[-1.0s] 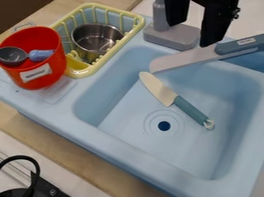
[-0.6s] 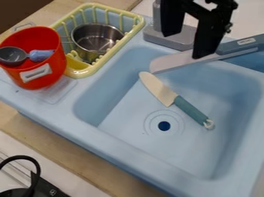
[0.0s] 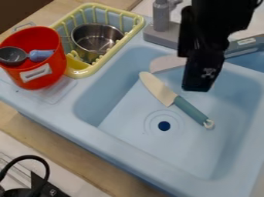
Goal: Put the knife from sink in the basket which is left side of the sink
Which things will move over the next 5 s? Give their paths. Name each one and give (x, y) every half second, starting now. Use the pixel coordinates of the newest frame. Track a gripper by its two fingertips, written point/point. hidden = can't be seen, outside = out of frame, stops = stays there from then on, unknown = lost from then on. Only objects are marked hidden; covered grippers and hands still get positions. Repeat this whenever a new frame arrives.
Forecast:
toy knife with cream blade and teal handle: (175, 99) (175, 99) (175, 99) (175, 99) (175, 99) (175, 99) (175, 99) (174, 101) (164, 110) (159, 106) (151, 91)
black robot gripper: (187, 56)/(196, 89) (207, 85)/(186, 105) (224, 101)/(195, 114) (220, 108)/(188, 120) (216, 111)/(183, 123) (214, 114)/(184, 125) (210, 117)/(185, 127) (205, 120)/(192, 126) (196, 128)/(183, 136) (199, 126)/(187, 133) (195, 109)/(185, 115)

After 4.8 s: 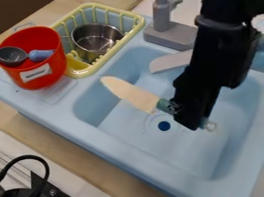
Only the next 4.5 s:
toy knife with cream blade and teal handle: (156, 103) (143, 73) (130, 44) (116, 23) (116, 26) (97, 27) (82, 24) (86, 24) (85, 29) (83, 32)
black robot gripper: (200, 123)/(191, 129) (186, 88)/(176, 95) (172, 53)/(160, 61) (152, 30)/(141, 37) (147, 36)/(136, 42) (127, 37)/(115, 43) (113, 34)/(101, 40) (118, 30)/(104, 38) (119, 27)/(100, 38) (119, 25)/(96, 37)

